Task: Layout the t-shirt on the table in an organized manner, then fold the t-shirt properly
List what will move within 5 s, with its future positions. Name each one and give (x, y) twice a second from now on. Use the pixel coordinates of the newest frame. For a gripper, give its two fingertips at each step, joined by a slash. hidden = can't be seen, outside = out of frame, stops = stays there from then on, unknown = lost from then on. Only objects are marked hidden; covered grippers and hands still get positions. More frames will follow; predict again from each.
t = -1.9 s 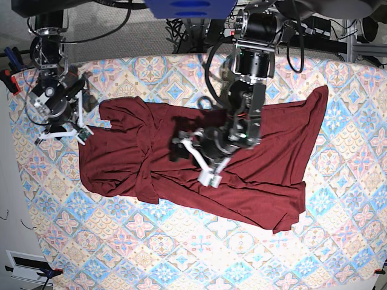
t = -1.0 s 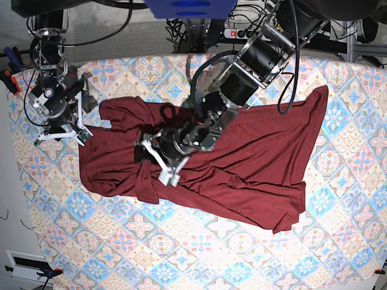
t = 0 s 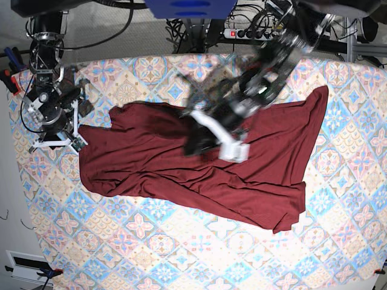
dark red t-shirt: (210, 157) (213, 153) (214, 151) (215, 148) (216, 146) stops
robot's left gripper: (181, 148)/(180, 147) (260, 97)/(259, 97) (299, 79)/(298, 79) (289, 63)/(286, 63) (289, 54)/(278, 55) (287, 65)/(272, 70) (288, 99)/(272, 105) (317, 106)/(295, 114) (337, 111)/(316, 120) (339, 108)/(317, 118) (339, 108)/(318, 118)
robot's right gripper: (63, 134)/(58, 139) (82, 147)/(77, 153) (80, 140)/(75, 145) (94, 164)/(89, 169) (91, 144)/(86, 148) (94, 139)/(86, 146) (72, 126)/(61, 133) (80, 125)/(66, 134) (94, 127)/(79, 136) (98, 123)/(83, 129) (92, 117)/(78, 122)

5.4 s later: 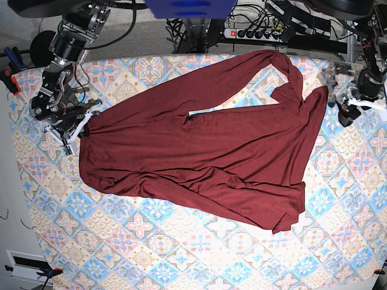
dark red t-shirt: (214, 144) (192, 140) (179, 138) stops
robot's left gripper: (357, 106)/(338, 119) (356, 105)/(338, 118) (307, 115)/(286, 123) (283, 121)/(283, 121) (330, 125)/(329, 125) (300, 126)/(296, 127) (284, 99)/(280, 99) (285, 86)/(271, 86) (284, 82)/(266, 82) (269, 86)/(254, 85) (270, 88)/(256, 87)
robot's right gripper: (84, 119)/(82, 119) (48, 104)/(46, 104) (44, 101)/(43, 101) (40, 101)/(39, 101) (40, 101)/(39, 101) (46, 104)/(45, 105) stops

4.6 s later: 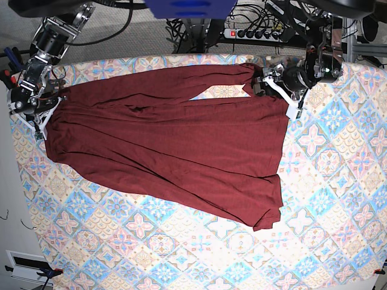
dark red t-shirt: (179, 138) (179, 138) (179, 138) (179, 138) (179, 142) (180, 146) stops
robot's left gripper: (269, 86)/(255, 85) (275, 92)/(261, 91) (283, 89)/(263, 90) (267, 88)/(258, 89) (276, 91)/(275, 91) (307, 118)/(307, 118) (301, 137)/(301, 138) (274, 140)/(273, 140) (281, 110)/(280, 111) (275, 101)/(268, 104) (292, 92)/(280, 98)
robot's right gripper: (47, 104)/(43, 105) (47, 104)/(43, 105) (47, 104)/(43, 105) (47, 105)/(43, 105) (47, 105)/(43, 106) (43, 102)/(39, 103) (44, 103)/(39, 104) (43, 103)/(39, 103) (42, 112)/(38, 112) stops

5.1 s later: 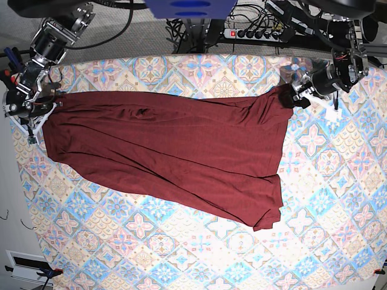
dark red t-shirt: (179, 149) (179, 149) (179, 148) (185, 144) (190, 140) (191, 139) (191, 139) (191, 140) (190, 142) (188, 146) (188, 159)
robot's left gripper: (293, 92)/(280, 99) (283, 94)/(269, 100) (259, 90)/(257, 90) (303, 97)/(302, 98) (322, 100)/(321, 100) (319, 100)/(318, 101) (319, 100)/(318, 101) (320, 106)/(319, 106) (320, 105)/(319, 106) (312, 131)/(311, 131) (310, 152)/(310, 153)
robot's right gripper: (43, 110)/(39, 110) (43, 110)/(39, 110) (43, 109)/(39, 110) (43, 109)/(38, 110) (44, 97)/(43, 97) (58, 96)/(46, 99) (73, 84)/(58, 87) (87, 81)/(70, 84) (74, 77)/(73, 78) (65, 85)/(63, 85) (59, 104)/(58, 104)

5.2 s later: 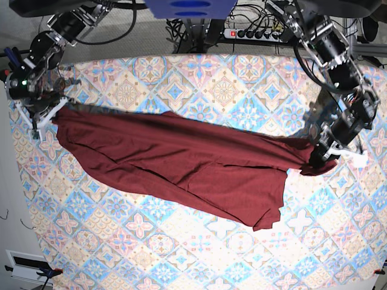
robot's left gripper: (309, 161)/(309, 162) (288, 174)/(286, 175) (303, 151)/(292, 159) (292, 132)/(282, 140) (288, 138)/(279, 147) (272, 152)/(271, 153) (273, 152)/(272, 153) (273, 152)/(272, 153) (278, 152)/(277, 153) stops
robot's right gripper: (56, 107)/(54, 107) (56, 107)/(54, 107) (61, 105)/(52, 105) (61, 104)/(52, 104) (61, 105)/(52, 105) (61, 104)/(52, 103) (66, 101)/(39, 102) (82, 91)/(57, 91) (80, 95)/(60, 89) (83, 109)/(70, 104) (79, 105)/(78, 105)

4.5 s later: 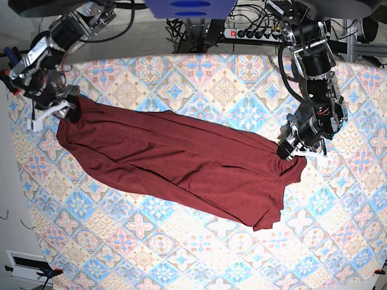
dark red t-shirt: (184, 163) (185, 163) (193, 158) (201, 147) (206, 136) (203, 134) stops
robot's left gripper: (278, 152)/(277, 153) (277, 151)/(276, 151) (296, 144)/(295, 145) (315, 113)/(314, 114) (324, 101)/(324, 102) (327, 120)/(325, 121) (332, 125)/(328, 127) (329, 127)/(315, 134) (327, 142)/(314, 149) (326, 152)/(316, 162) (326, 152)/(316, 162)
robot's right gripper: (82, 108)/(69, 103) (79, 105)/(78, 105) (81, 102)/(80, 102) (81, 80)/(80, 80) (80, 78)/(79, 78) (83, 78)/(76, 77) (84, 78)/(75, 77) (82, 77)/(71, 76) (74, 74)/(63, 71) (75, 81)/(59, 77) (76, 83)/(57, 78)

